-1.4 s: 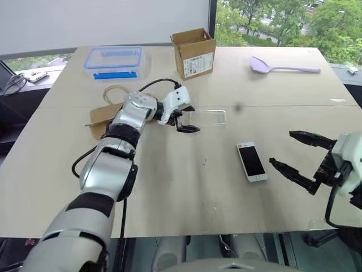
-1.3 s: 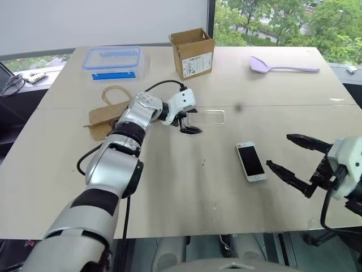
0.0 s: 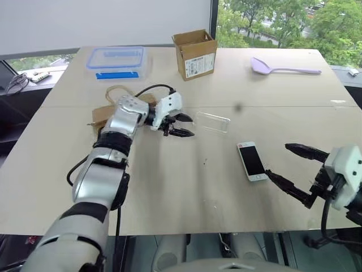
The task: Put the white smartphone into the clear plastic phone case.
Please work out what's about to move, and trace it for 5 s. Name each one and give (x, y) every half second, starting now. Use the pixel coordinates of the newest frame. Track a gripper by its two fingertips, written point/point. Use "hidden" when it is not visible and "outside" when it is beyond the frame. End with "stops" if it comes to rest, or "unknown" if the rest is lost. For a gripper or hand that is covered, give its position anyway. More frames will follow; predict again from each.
clear plastic phone case: (212, 122) (211, 123) (207, 123) (196, 127) (192, 143) (202, 149) (212, 149) stops
left gripper: (193, 121)/(195, 134) (201, 124)/(202, 135) (200, 127)/(202, 131) (190, 133)/(191, 136) (186, 148)/(187, 152) (196, 154)/(197, 158) (211, 150)/(211, 161) (216, 142)/(214, 166) (196, 142)/(193, 172) (189, 139)/(184, 169) (181, 135)/(175, 165)
right gripper: (285, 146)/(265, 172) (290, 149)/(267, 175) (287, 146)/(264, 172) (282, 143)/(259, 168) (278, 152)/(257, 177) (277, 158)/(257, 183) (274, 160)/(253, 182) (268, 158)/(245, 175) (266, 158)/(243, 170) (262, 158)/(242, 169) (257, 157)/(240, 169)

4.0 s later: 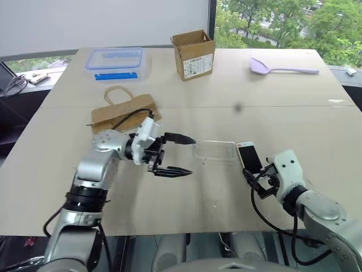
white smartphone: (251, 161) (250, 161) (250, 161) (256, 150) (259, 137) (229, 142) (221, 145) (218, 147) (217, 149) stops
left gripper: (196, 142)/(193, 172) (189, 139)/(184, 169) (181, 135)/(175, 165) (178, 138)/(173, 168) (175, 145)/(172, 174) (170, 151)/(168, 179) (166, 154)/(166, 180) stops
right gripper: (266, 158)/(243, 170) (262, 158)/(242, 169) (257, 157)/(240, 169) (265, 147)/(251, 160) (269, 133)/(259, 150) (235, 133)/(234, 153) (228, 136)/(227, 155) (225, 139)/(224, 156) (223, 140)/(222, 159) (221, 138)/(218, 160) (212, 133)/(210, 144)

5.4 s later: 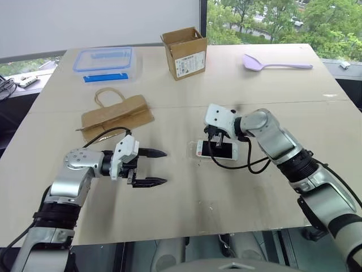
right gripper: (205, 129)/(204, 131) (203, 133)/(203, 136) (204, 138)/(203, 140) (212, 147)/(211, 149) (228, 165)/(228, 168) (227, 161)/(226, 164) (213, 162)/(212, 164) (208, 159)/(207, 161) (200, 146)/(199, 148) (199, 154)/(198, 156) (205, 124)/(204, 126)

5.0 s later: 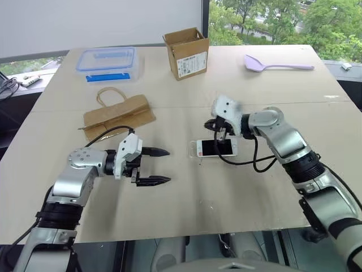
white smartphone: (217, 147) (217, 150) (217, 150) (217, 151) (217, 152) (219, 152) (220, 152) (222, 152) (216, 153) (211, 154) (210, 154)
left gripper: (170, 154)/(171, 179) (170, 153)/(171, 178) (171, 153)/(172, 178) (171, 154)/(172, 178) (171, 155)/(174, 180) (178, 156)/(179, 172) (184, 157)/(185, 164) (191, 155)/(191, 157) (192, 155)/(192, 156) (191, 154)/(191, 156) (187, 152)/(187, 154)
right gripper: (205, 124)/(204, 126) (209, 136)/(209, 138) (206, 131)/(206, 134) (202, 145)/(201, 147) (201, 147)/(201, 149) (219, 145)/(219, 147) (237, 143)/(237, 145) (248, 143)/(248, 146) (237, 150)/(237, 152) (232, 152)/(232, 154) (231, 151)/(231, 153)

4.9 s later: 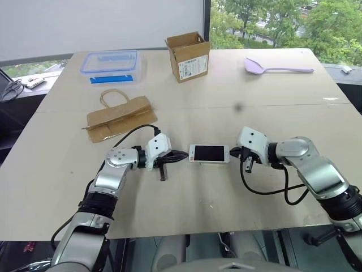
left gripper: (188, 154)/(188, 156) (181, 146)/(181, 148) (195, 143)/(195, 146) (193, 142)/(193, 145) (187, 151)/(187, 153) (188, 151)/(188, 153) (193, 143)/(193, 146) (199, 147)/(199, 149) (206, 150)/(206, 152) (206, 153)/(206, 156) (205, 155)/(205, 157)
right gripper: (230, 151)/(230, 153) (235, 152)/(235, 155) (237, 145)/(237, 148) (237, 147)/(237, 149) (237, 151)/(237, 153) (236, 154)/(236, 156) (239, 155)/(239, 158) (233, 152)/(233, 155) (227, 150)/(227, 152) (225, 151)/(225, 154) (225, 155)/(225, 157)

